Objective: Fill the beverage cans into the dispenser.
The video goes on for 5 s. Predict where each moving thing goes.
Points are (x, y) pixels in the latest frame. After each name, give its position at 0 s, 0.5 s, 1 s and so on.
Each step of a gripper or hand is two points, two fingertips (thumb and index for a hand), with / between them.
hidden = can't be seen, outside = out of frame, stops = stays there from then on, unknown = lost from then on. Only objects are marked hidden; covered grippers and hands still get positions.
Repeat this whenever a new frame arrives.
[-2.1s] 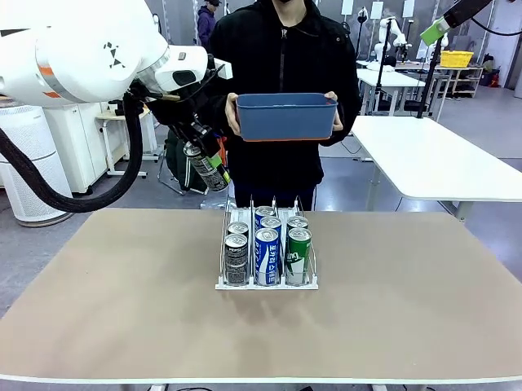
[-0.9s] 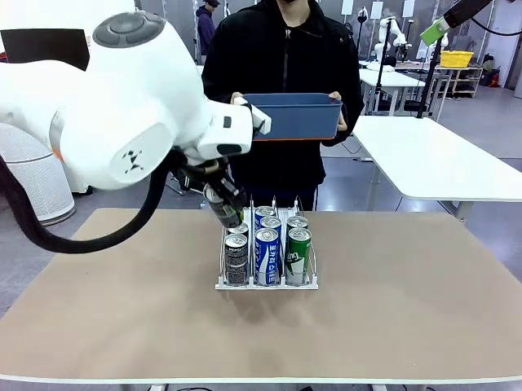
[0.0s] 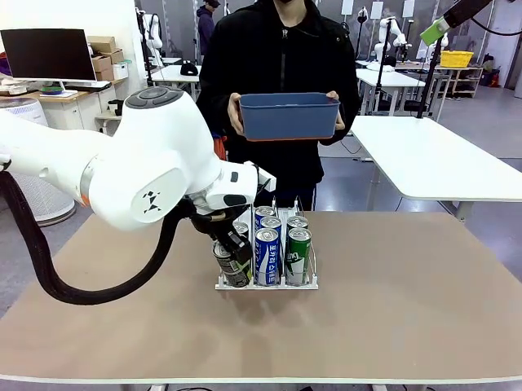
black beverage can: (232, 264) (226, 259) (220, 254) (220, 253) (224, 252) (230, 249) (233, 244) (235, 244) (237, 251) (237, 256) (236, 258)
black beverage can: (237, 260) (237, 260) (237, 260) (238, 258) (239, 254) (240, 248) (240, 241) (240, 239) (240, 241) stops
black beverage can: (238, 246) (238, 246) (238, 246) (238, 244) (238, 241) (237, 236) (238, 231) (238, 228) (238, 229) stops
robot's left gripper: (243, 264)/(227, 249) (241, 263)/(227, 247) (228, 254)/(214, 238) (230, 254)/(216, 239) (231, 252)/(216, 239) (240, 248)/(225, 236) (244, 243)/(229, 232) (244, 241)/(229, 229) (247, 252)/(233, 241) (246, 257)/(232, 246) (250, 257)/(227, 239)

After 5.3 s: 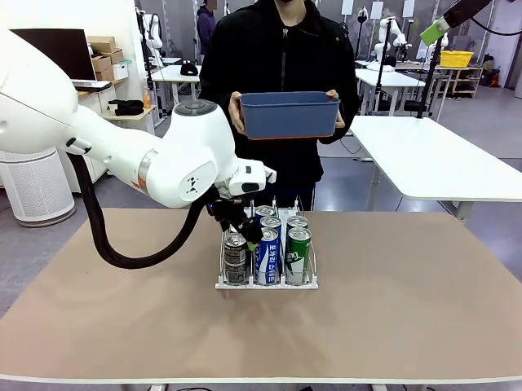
hand on the right: (327, 93)/(336, 124) (327, 93)/(336, 124) (328, 94)/(337, 125) (327, 93)/(337, 124) (328, 93)/(337, 124) (328, 93)/(337, 124) (327, 93)/(337, 124) (328, 93)/(337, 124) (326, 92)/(335, 123) (313, 98)/(320, 119) (288, 107)/(294, 116)
robot's left gripper: (251, 248)/(227, 230) (251, 243)/(226, 224) (252, 243)/(227, 224) (242, 222)/(219, 204) (195, 170)/(177, 154) (178, 111)/(159, 95) (176, 107)/(157, 91) (179, 105)/(159, 88) (193, 87)/(169, 72) stops

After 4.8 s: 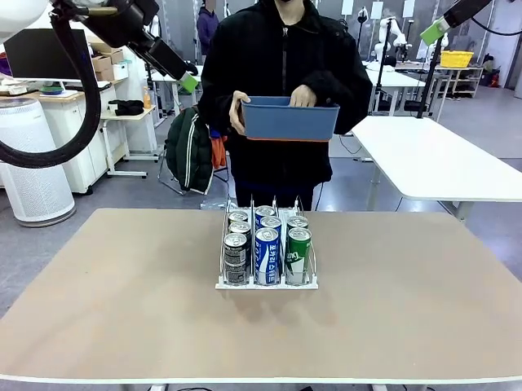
green soda can: hidden (284, 119) (312, 75) (343, 64) (362, 71) (363, 77) (364, 89) (366, 93) stops
blue plastic bin: (290, 118) (286, 125) (282, 122) (261, 119) (242, 118) (247, 116) (251, 120) (252, 123) (255, 125) stops
hand on the left: (249, 100)/(244, 129) (247, 102)/(239, 130) (243, 102)/(235, 131) (226, 100)/(214, 125) (209, 98)/(194, 119) (213, 96)/(198, 119) (219, 98)/(203, 121) (220, 101)/(203, 124) (221, 102)/(206, 127) stops
hand on the right: (292, 106)/(297, 113) (282, 109)/(290, 119) (318, 76)/(315, 85) (338, 68)/(342, 79) (342, 74)/(359, 89) (343, 77)/(360, 94) (343, 88)/(361, 106) (345, 92)/(363, 110) stops
robot's right gripper: (431, 35)/(425, 40) (431, 35)/(425, 40) (431, 35)/(425, 40) (431, 35)/(425, 40) (431, 35)/(425, 40) (431, 35)/(425, 40) (431, 35)/(425, 40) (440, 29)/(428, 38) (428, 38)/(413, 51) (409, 53)/(391, 64) (399, 67)/(382, 77)

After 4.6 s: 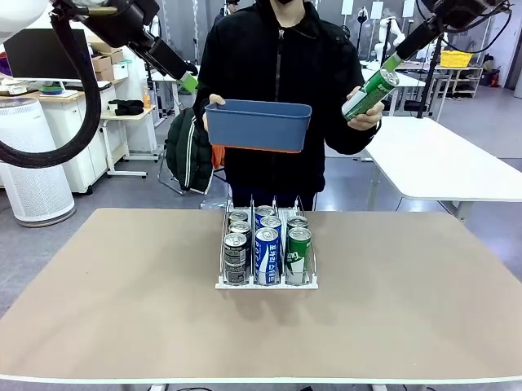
robot's right gripper: (406, 56)/(388, 67) (397, 69)/(380, 79) (389, 78)/(373, 83) (388, 82)/(372, 86) (382, 85)/(370, 88) stops

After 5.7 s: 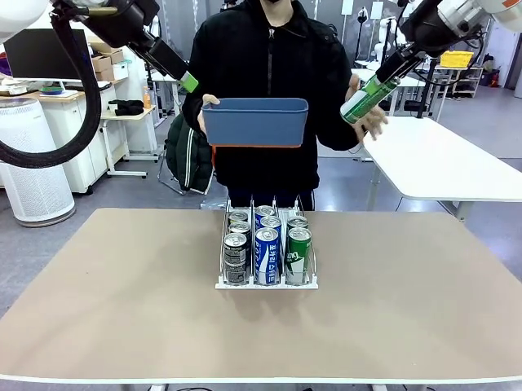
green soda can: (369, 98) (391, 108) (411, 126) (400, 167) (394, 178) (392, 180) (376, 202) (358, 219) (340, 242) (326, 252) (314, 252)
blue plastic bin: (254, 122) (266, 120) (276, 117) stops
hand on the left: (219, 103)/(206, 131) (230, 99)/(218, 130) (238, 96)/(229, 129) stops
hand on the right: (354, 76)/(387, 121) (331, 91)/(343, 126) (319, 96)/(322, 132) stops
robot's right gripper: (380, 88)/(370, 90) (398, 85)/(390, 87) (425, 113)/(419, 116) (409, 157)/(401, 165) (402, 167)/(393, 177) (401, 168)/(393, 178) (389, 190)/(379, 202) (366, 206)/(356, 221) (348, 230)/(338, 245) (333, 240)/(323, 253) (322, 239)/(312, 252)

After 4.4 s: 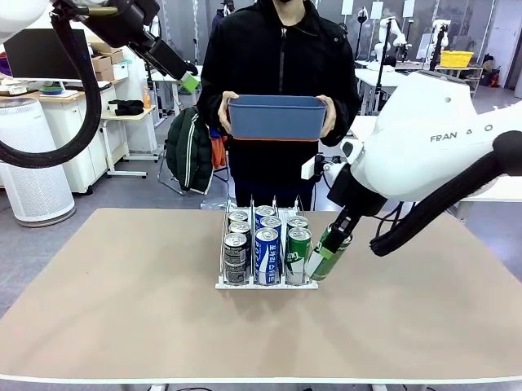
green soda can: (328, 253) (316, 252) (312, 250) (309, 247) (305, 248) (303, 254) (303, 257) stops
green soda can: (298, 257) (297, 256) (296, 252) (294, 246) stops
green soda can: (296, 242) (296, 242) (295, 238) (295, 233) stops
robot's right gripper: (336, 239)/(326, 253) (325, 239)/(315, 252) (317, 240)/(307, 254) (317, 237)/(308, 250) (312, 232)/(303, 245) (310, 240)/(301, 254) (309, 243)/(300, 257) (309, 243)/(300, 257) (310, 241)/(299, 258) (310, 231)/(297, 253) (314, 210)/(297, 230)

